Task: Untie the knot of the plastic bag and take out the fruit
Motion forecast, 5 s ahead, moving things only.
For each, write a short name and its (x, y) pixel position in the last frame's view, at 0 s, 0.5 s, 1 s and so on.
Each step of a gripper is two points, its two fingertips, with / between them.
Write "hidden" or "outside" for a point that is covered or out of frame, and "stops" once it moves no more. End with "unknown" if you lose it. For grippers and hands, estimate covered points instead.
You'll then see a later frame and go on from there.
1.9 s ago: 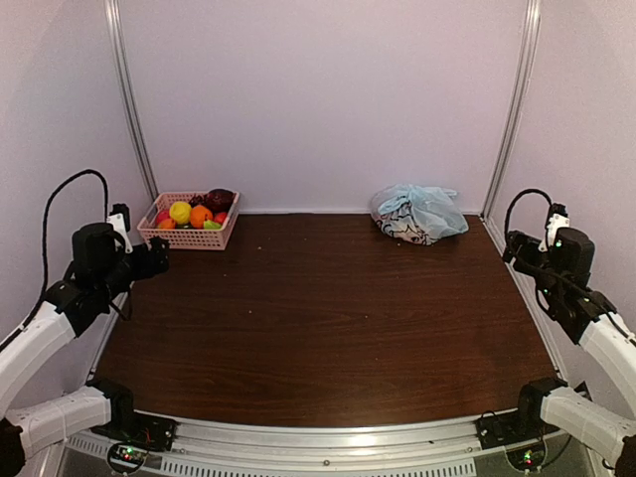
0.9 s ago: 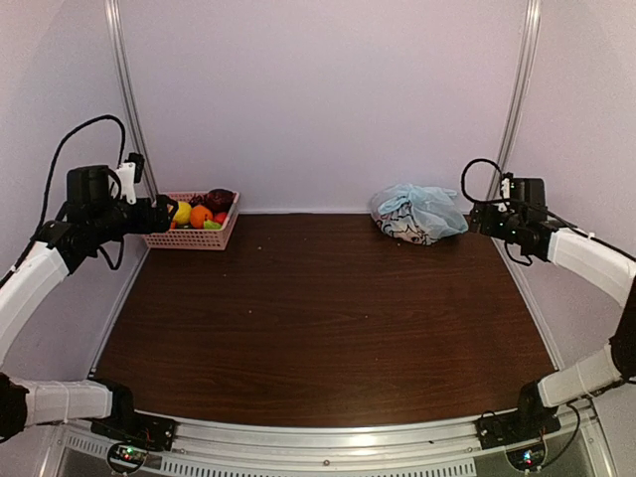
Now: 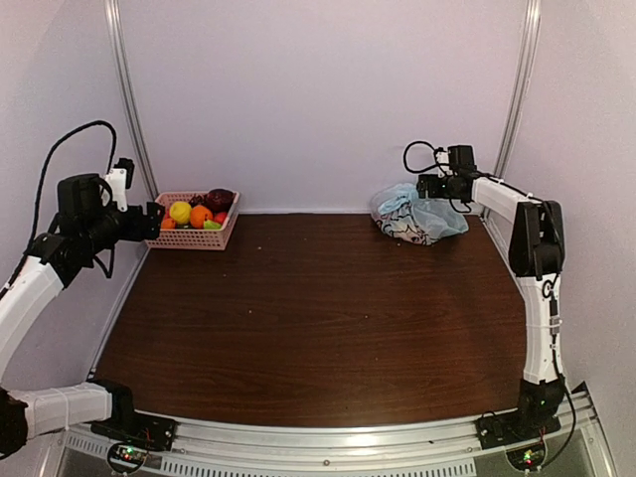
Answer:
light blue printed plastic bag: (416, 214) (416, 216) (414, 214) (411, 197) (396, 204) (350, 266) (348, 303) (352, 321) stops
robot's left gripper: (128, 208)/(164, 210) (130, 209)/(166, 213) (130, 210)/(166, 213) (130, 210)/(166, 213) (130, 209)/(166, 212) (130, 208)/(166, 211) (130, 208)/(166, 211) (142, 208)/(175, 212) (229, 261)/(255, 273) (307, 304)/(336, 320) (314, 298)/(342, 309)
robot's right gripper: (418, 187)/(445, 188) (410, 199)/(431, 199) (419, 197)/(419, 197) (422, 165)/(422, 165) (412, 157)/(412, 157) (362, 217)/(362, 217) (344, 269)/(344, 269) (342, 274)/(364, 262) (371, 270)/(403, 256) (382, 294)/(405, 282) (375, 293)/(396, 283)

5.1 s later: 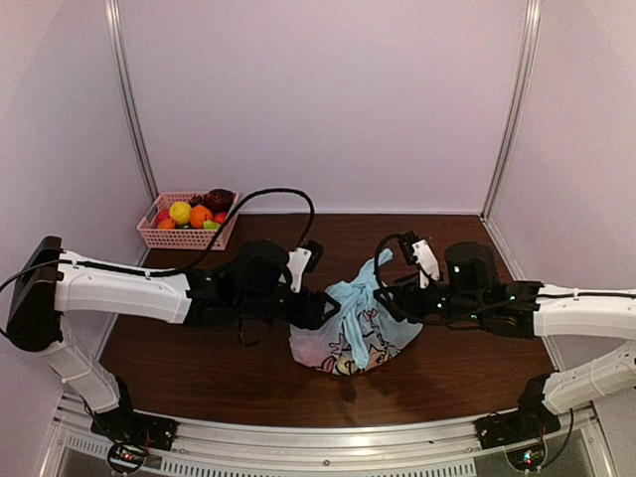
robot's left gripper: (317, 299)/(339, 307) (327, 304)/(329, 304) (326, 287)/(326, 287) (317, 291)/(317, 291) (314, 291)/(314, 291) (309, 292)/(309, 292) (293, 272)/(322, 283) (313, 275)/(347, 294) (311, 285)/(332, 297) (320, 291)/(323, 292) (319, 292)/(319, 292)
robot's right gripper: (374, 295)/(393, 285) (373, 298)/(379, 295) (377, 277)/(377, 277) (386, 280)/(386, 280) (392, 278)/(392, 278) (392, 278)/(397, 277) (378, 265)/(413, 256) (362, 283)/(394, 270) (366, 278)/(385, 272) (367, 281)/(381, 276) (376, 281)/(376, 281)

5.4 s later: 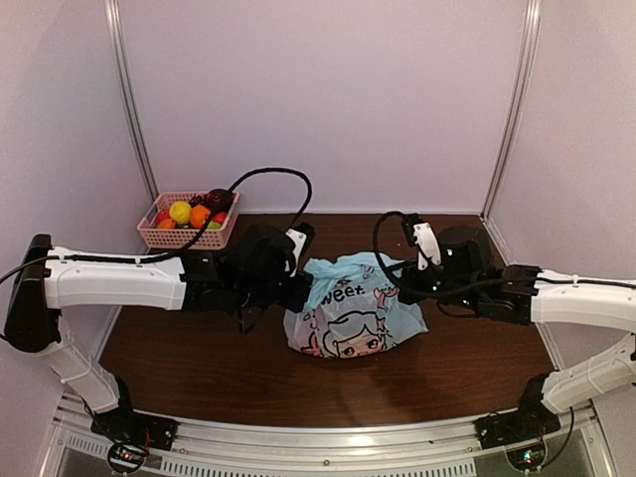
light blue printed plastic bag: (353, 306) (350, 314) (351, 322) (350, 319) (350, 313) (349, 312) stops
robot's left gripper: (308, 281)/(308, 281) (304, 288)/(304, 288) (295, 269)/(327, 290) (297, 279)/(329, 302) (304, 287)/(307, 289) (290, 275)/(291, 275) (290, 290)/(290, 290) (293, 289)/(293, 289) (295, 288)/(295, 288) (296, 287)/(296, 287) (292, 280)/(292, 280)
robot's right gripper: (389, 271)/(389, 271) (386, 282)/(387, 282) (390, 271)/(424, 263) (378, 294)/(406, 280) (388, 282)/(390, 281) (408, 275)/(408, 275) (406, 283)/(414, 281) (393, 263)/(415, 255) (365, 270)/(384, 258) (370, 262)/(370, 262) (389, 254)/(389, 254)

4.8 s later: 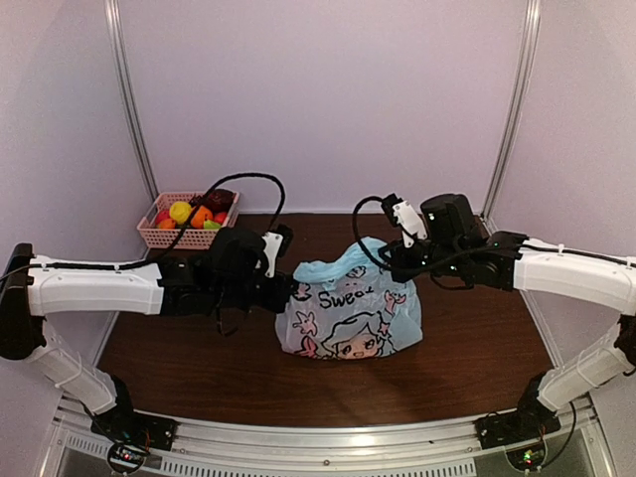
robot's left gripper: (296, 285)/(296, 285) (286, 288)/(287, 288) (292, 216)/(323, 230) (332, 260)/(348, 272) (337, 272)/(342, 275) (330, 272)/(330, 272) (316, 274)/(316, 274) (291, 264)/(291, 264) (277, 271)/(277, 271) (279, 262)/(279, 262) (284, 266)/(284, 266)
robot's right gripper: (382, 253)/(382, 253) (389, 266)/(389, 266) (380, 262)/(380, 262) (379, 263)/(379, 263) (377, 264)/(377, 264) (380, 261)/(380, 261) (385, 254)/(385, 254) (399, 263)/(399, 263) (396, 265)/(407, 266) (368, 234)/(395, 229) (341, 250)/(366, 233)

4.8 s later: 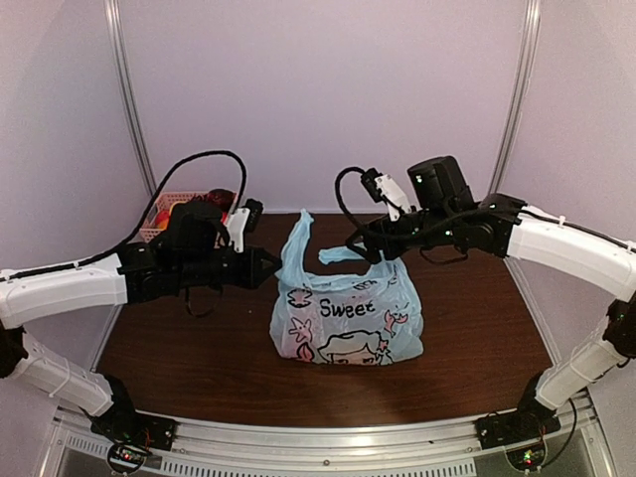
light blue printed plastic bag: (346, 306) (346, 307) (346, 305) (342, 285) (331, 251) (336, 269) (335, 270) (336, 270) (337, 271) (341, 270) (349, 256)
robot's left gripper: (281, 264)/(281, 264) (285, 268)/(285, 268) (284, 266)/(284, 266) (274, 237)/(274, 237) (258, 197)/(258, 197) (240, 201)/(258, 202) (305, 204)/(327, 203) (306, 182)/(334, 181) (316, 188)/(338, 190) (319, 188)/(319, 188) (290, 139)/(290, 139)
robot's right gripper: (348, 244)/(373, 231) (337, 270)/(362, 245) (350, 255)/(376, 232) (388, 205)/(390, 205) (409, 169)/(409, 169) (389, 228)/(389, 228) (386, 225)/(386, 225) (392, 229)/(392, 229) (394, 233)/(394, 233) (409, 229)/(409, 229) (429, 153)/(429, 153)

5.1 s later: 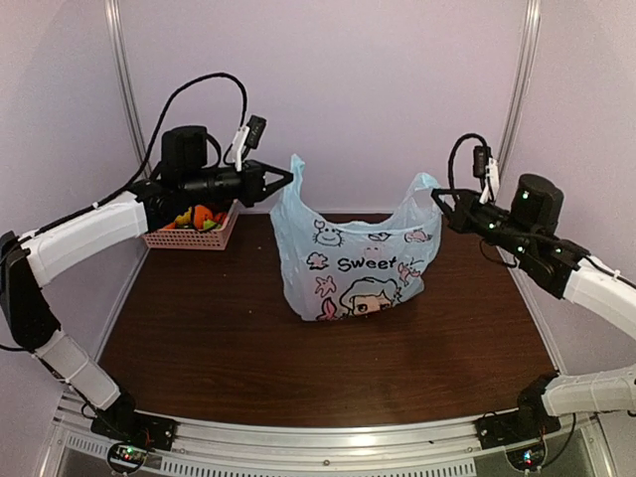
light blue printed plastic bag: (352, 252) (356, 283) (357, 294) (356, 294) (354, 294) (354, 294) (354, 294) (353, 293) stops
robot's left gripper: (292, 180)/(292, 180) (291, 274)/(291, 274) (284, 278)/(284, 278) (281, 274)/(281, 274) (279, 273)/(279, 273) (278, 272)/(278, 272) (278, 274)/(278, 274) (270, 222)/(270, 222) (255, 245)/(263, 249) (240, 229)/(266, 245) (257, 227)/(280, 253)
robot's right gripper: (432, 193)/(432, 193) (444, 278)/(450, 280) (448, 218)/(473, 219) (397, 210)/(428, 198) (347, 236)/(377, 218) (352, 261)/(377, 237) (353, 273)/(364, 260) (376, 199)/(376, 199) (377, 211)/(377, 211) (373, 208)/(373, 208) (372, 209)/(372, 209)

